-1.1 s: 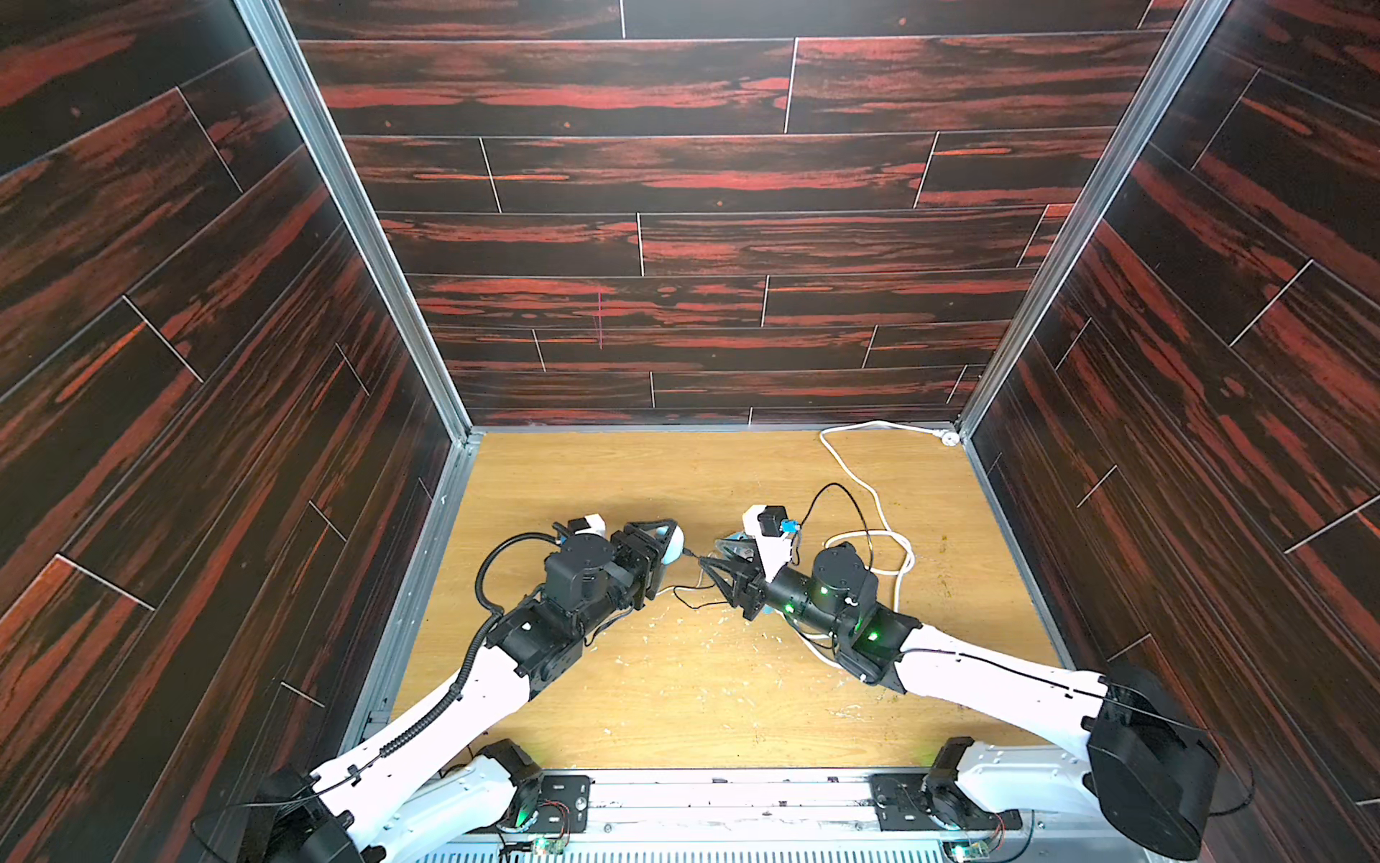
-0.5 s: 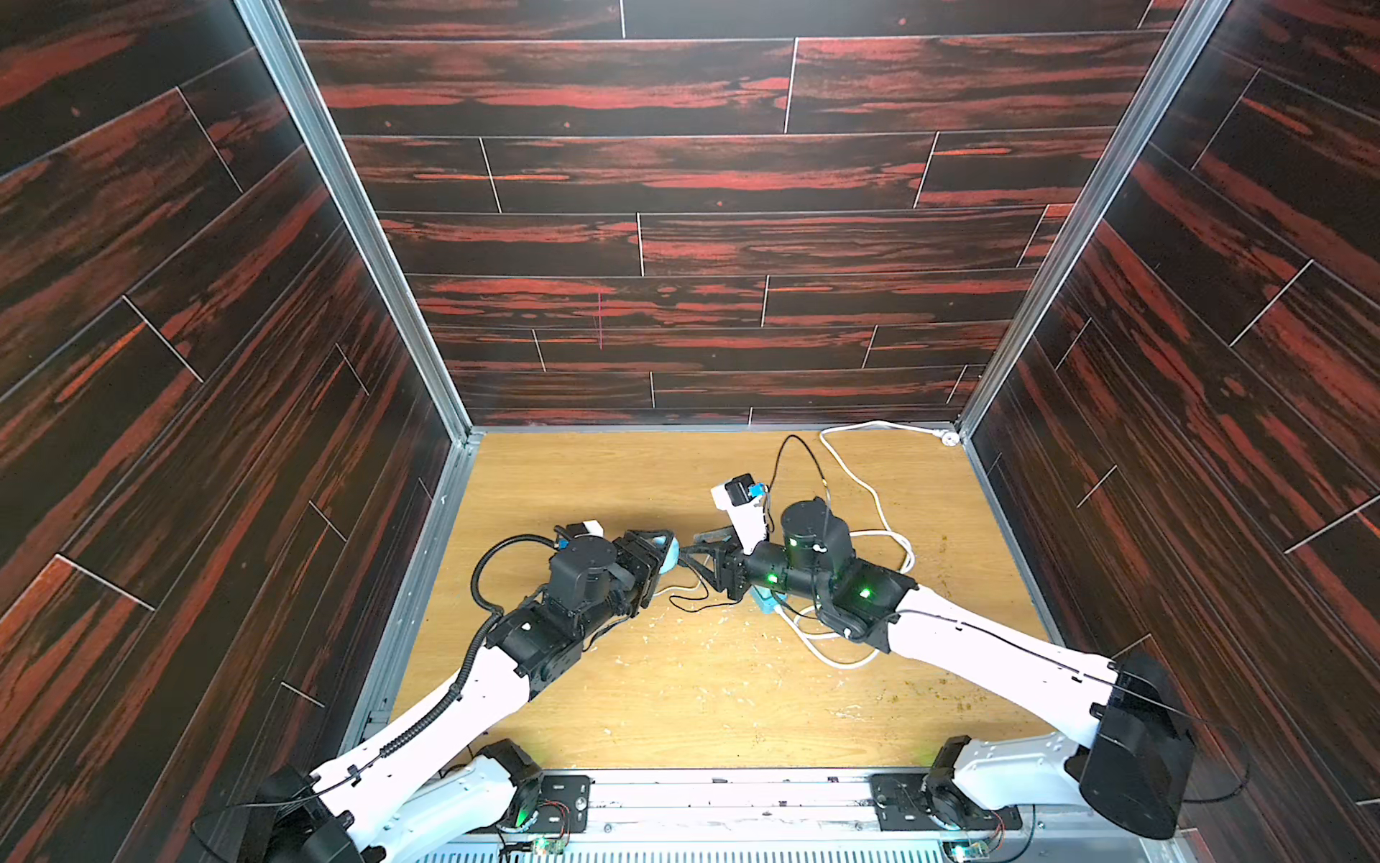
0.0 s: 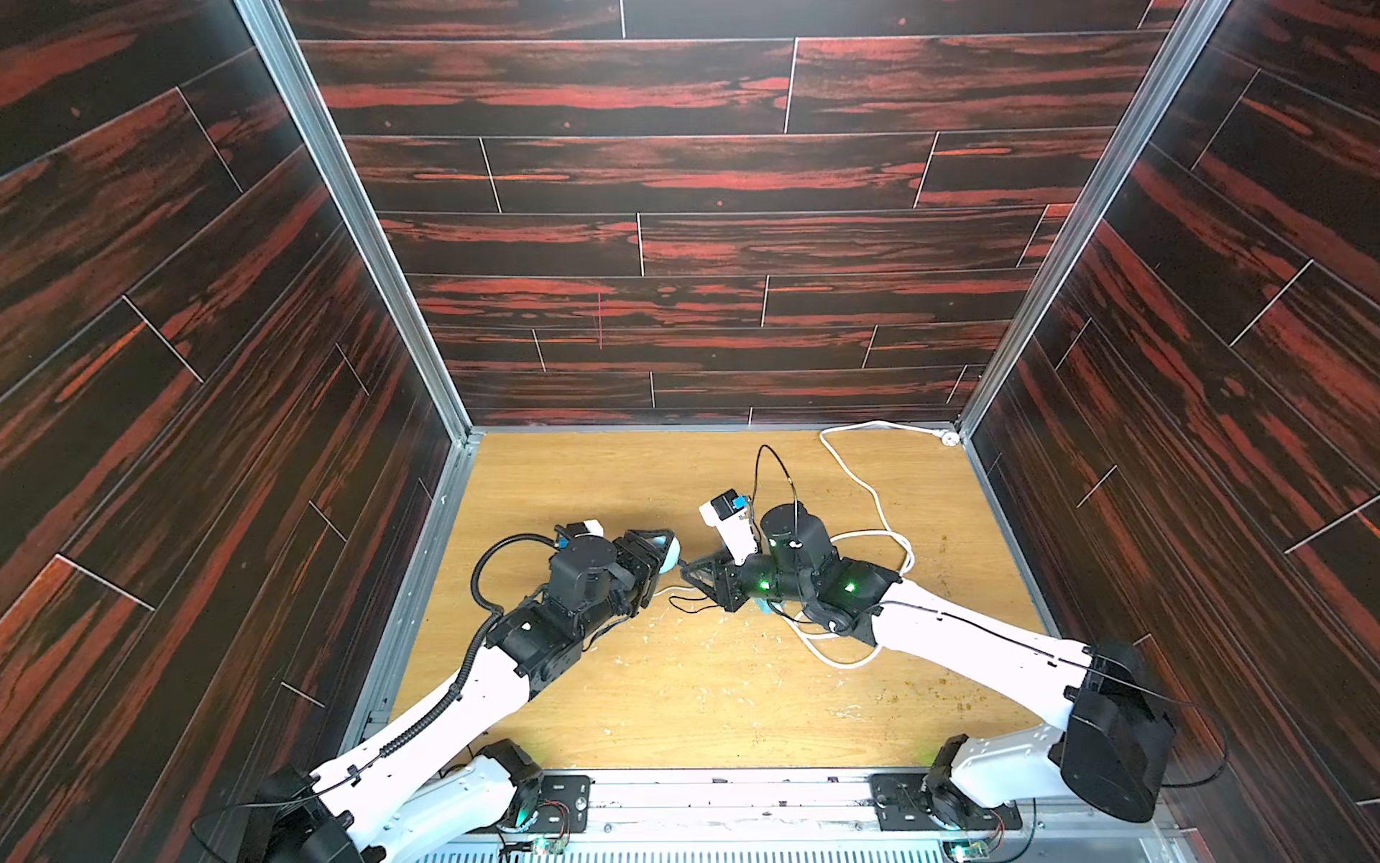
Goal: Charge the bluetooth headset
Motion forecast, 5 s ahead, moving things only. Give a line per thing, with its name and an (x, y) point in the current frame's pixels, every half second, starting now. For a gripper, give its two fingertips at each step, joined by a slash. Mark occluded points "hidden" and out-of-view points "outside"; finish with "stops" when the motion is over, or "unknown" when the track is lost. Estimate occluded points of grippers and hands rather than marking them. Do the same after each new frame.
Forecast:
light blue earbud case: (666, 552) (668, 552) (668, 545) (667, 533) (658, 534) (638, 554) (608, 607) hidden hidden (591, 643) (591, 643)
black charging cable: (703, 595) (705, 595) (704, 591) (700, 586) (697, 586) (696, 595) (690, 613) stops
robot's left gripper: (661, 562)/(671, 535) (665, 563)/(675, 536) (664, 557)/(673, 530) (668, 545)/(676, 517) (659, 543)/(668, 516) (634, 565)/(646, 537) (591, 618)/(607, 589) (577, 651)/(594, 621) (576, 663)/(598, 627) (557, 628)/(594, 585) (498, 561)/(551, 529)
robot's right gripper: (682, 572)/(690, 567) (684, 568)/(685, 567) (680, 563)/(681, 562) (681, 548)/(682, 547) (676, 545)/(677, 544) (692, 574)/(704, 566) (714, 600)/(731, 588) (715, 603)/(733, 592) (717, 603)/(736, 592) (742, 581)/(784, 566) (867, 502)/(922, 518)

